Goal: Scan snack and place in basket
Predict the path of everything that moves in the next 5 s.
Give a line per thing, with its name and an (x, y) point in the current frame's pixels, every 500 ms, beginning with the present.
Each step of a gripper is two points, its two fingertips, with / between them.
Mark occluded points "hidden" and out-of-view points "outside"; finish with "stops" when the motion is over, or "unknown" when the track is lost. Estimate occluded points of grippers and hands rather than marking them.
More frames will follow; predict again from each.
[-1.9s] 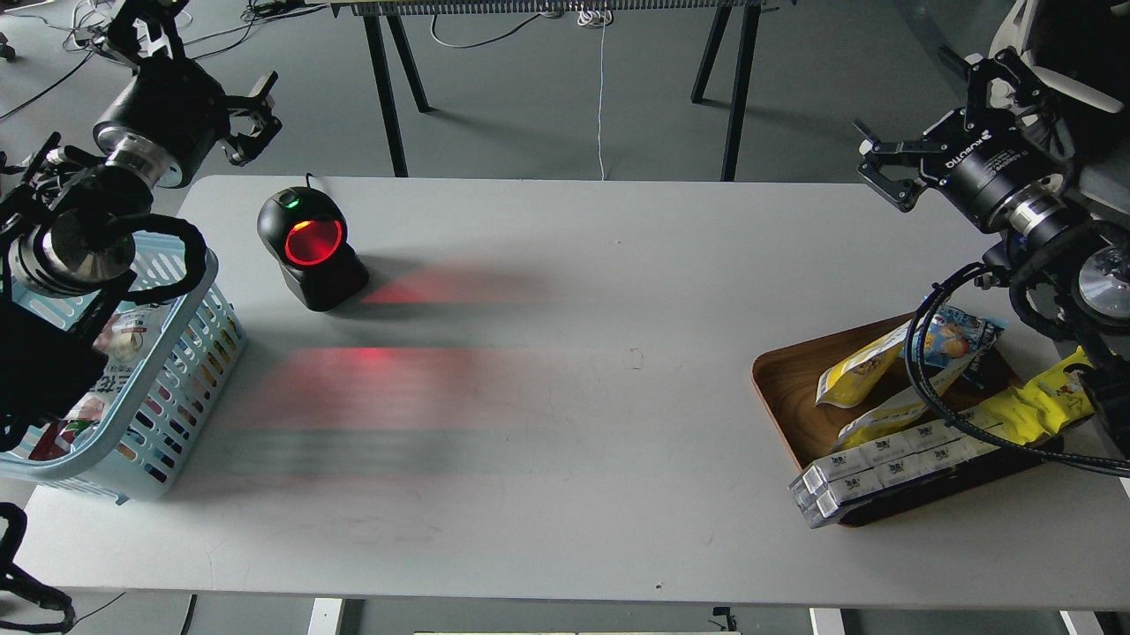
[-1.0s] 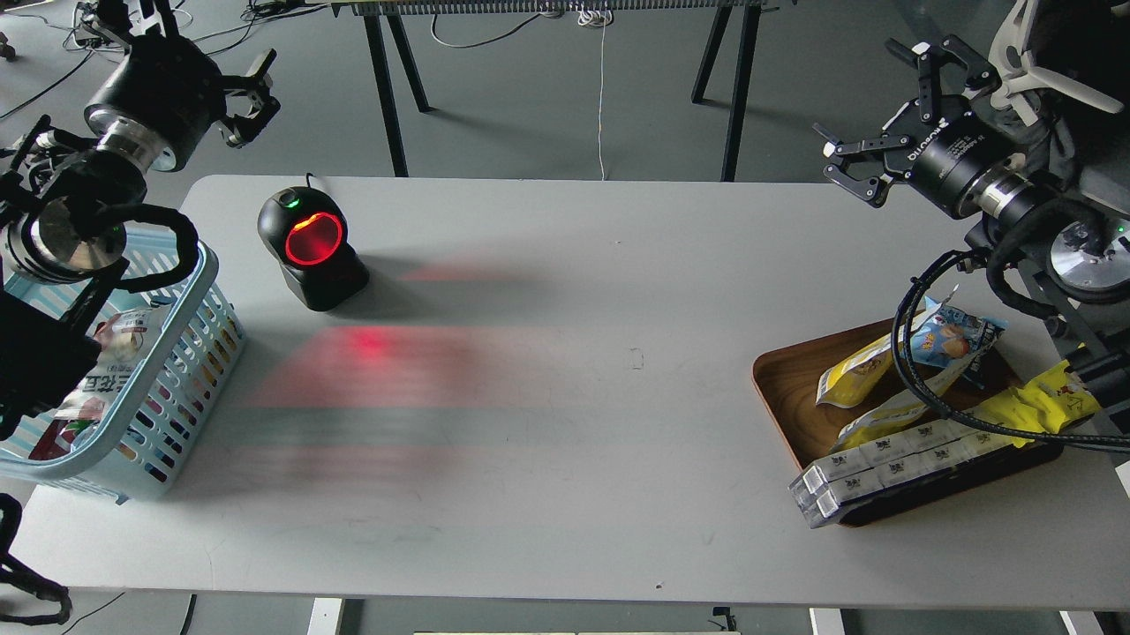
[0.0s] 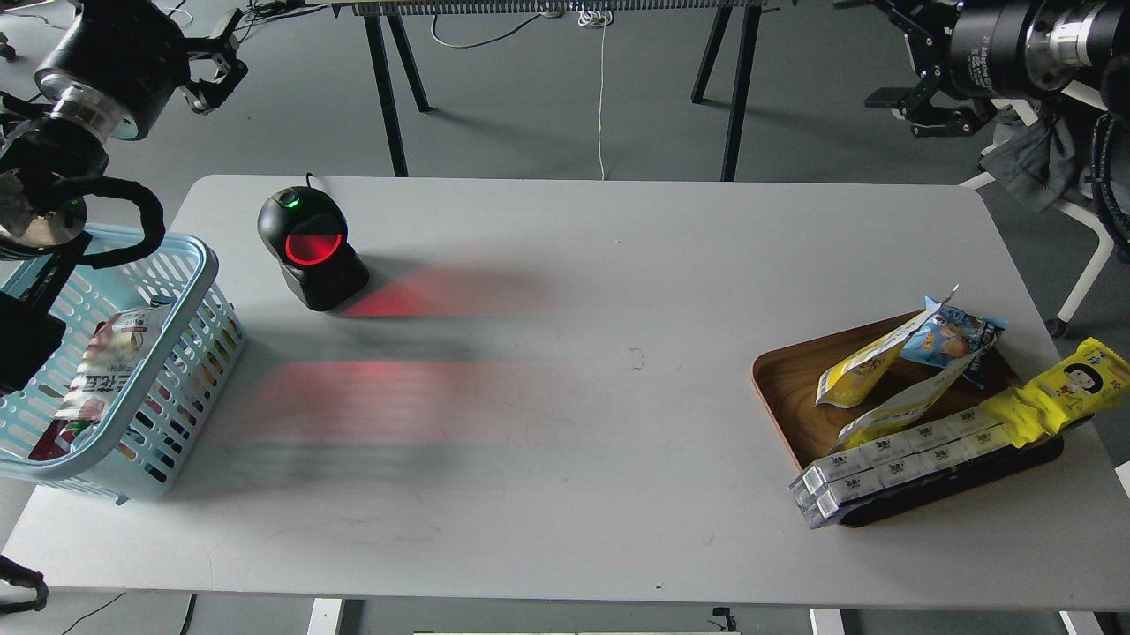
yellow and white snack pouch: (876, 358) (876, 358) (876, 358) (876, 358) (876, 358) (876, 359) (880, 359) (864, 327) (767, 237) (645, 222) (604, 241)
robot's left gripper: outside/(248, 36) outside/(239, 32) outside/(227, 34) outside/(222, 31) outside/(212, 28) outside/(200, 16) outside/(194, 13) outside/(192, 12) outside/(194, 2) outside outside
robot's right gripper: (842, 22)/(870, 111) (806, 149)/(886, 193) (834, 242)/(923, 282) (884, 261)/(965, 313) (886, 291)/(960, 338) (893, 324)/(928, 343) (914, 338)/(914, 338) (916, 285)/(916, 285) (835, 153)/(835, 153) (669, 205)/(669, 205) (603, 233)/(603, 233)

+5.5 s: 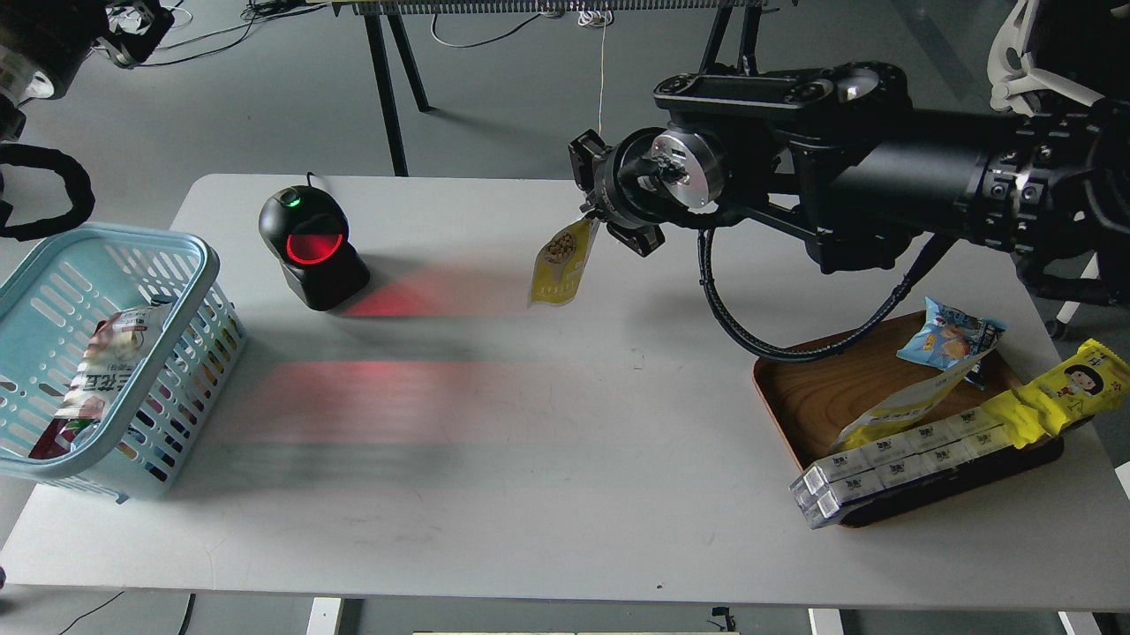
yellow and white snack pouch: (563, 259) (541, 329) (529, 318) (524, 307) stops
robot's left gripper: outside outside outside outside outside outside/(38, 13) (313, 151)/(241, 131) (508, 257)/(453, 192) (539, 302)/(487, 250) (532, 294)/(520, 284) (521, 296)/(521, 296)
robot's right gripper: (598, 219)/(598, 219) (574, 282)/(576, 284) (559, 254)/(602, 320) (524, 125)/(560, 204) (526, 28)/(535, 128) outside/(712, 53) (890, 19)/(815, 88) (877, 59)/(808, 125) (856, 68)/(791, 135) (846, 74)/(785, 142) (847, 74)/(785, 142)

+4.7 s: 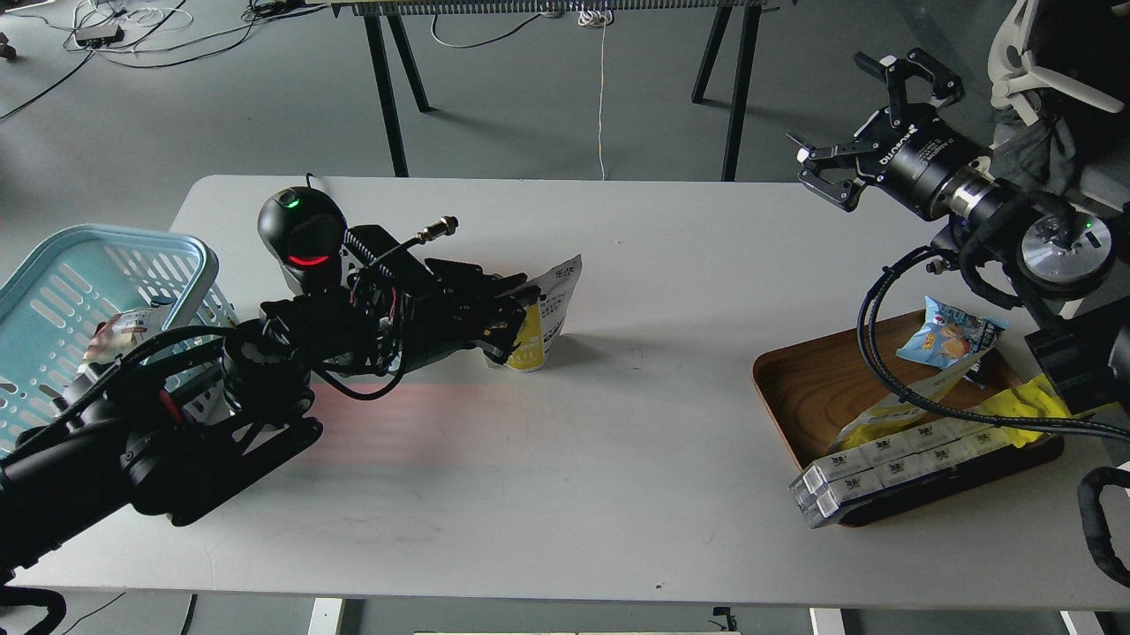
yellow and white snack pouch: (530, 314) (526, 300) (521, 284) (487, 277) (436, 274) (402, 280) (354, 268) (279, 220) (102, 189) (7, 283) (25, 376)
robot's left gripper: (524, 295)/(524, 295) (519, 292)/(519, 292) (511, 272)/(511, 272) (491, 236)/(491, 236) (408, 241)/(408, 241) (386, 256)/(386, 256) (376, 274)/(376, 274) (262, 194)/(262, 194) (24, 115)/(24, 115) outside outside
robot's right gripper: (847, 74)/(785, 142) (847, 74)/(785, 142) (847, 69)/(785, 138) (847, 58)/(784, 128) (846, 55)/(784, 125) (840, 59)/(778, 129) (832, 62)/(771, 132) (830, 62)/(769, 131) (824, 60)/(763, 130) stops

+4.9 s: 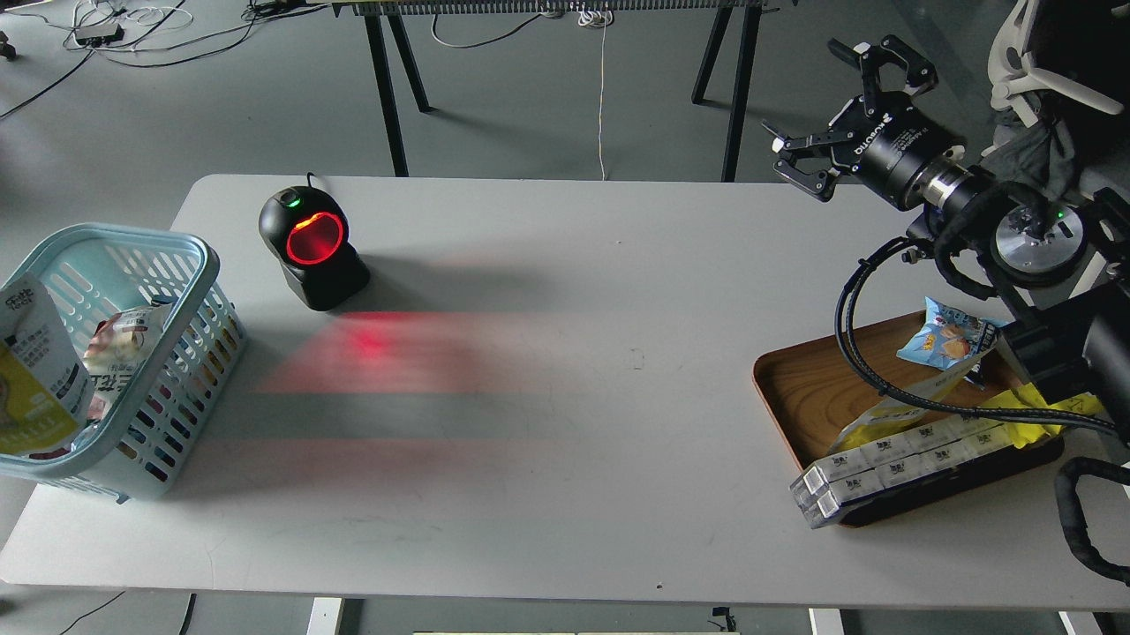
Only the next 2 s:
robot's left gripper: outside (25, 389)/outside outside outside outside/(234, 39)
robot's right gripper: (820, 61)/(760, 131) (813, 68)/(754, 138) (802, 44)/(744, 119) (788, 18)/(732, 99) (832, 18)/(766, 93)

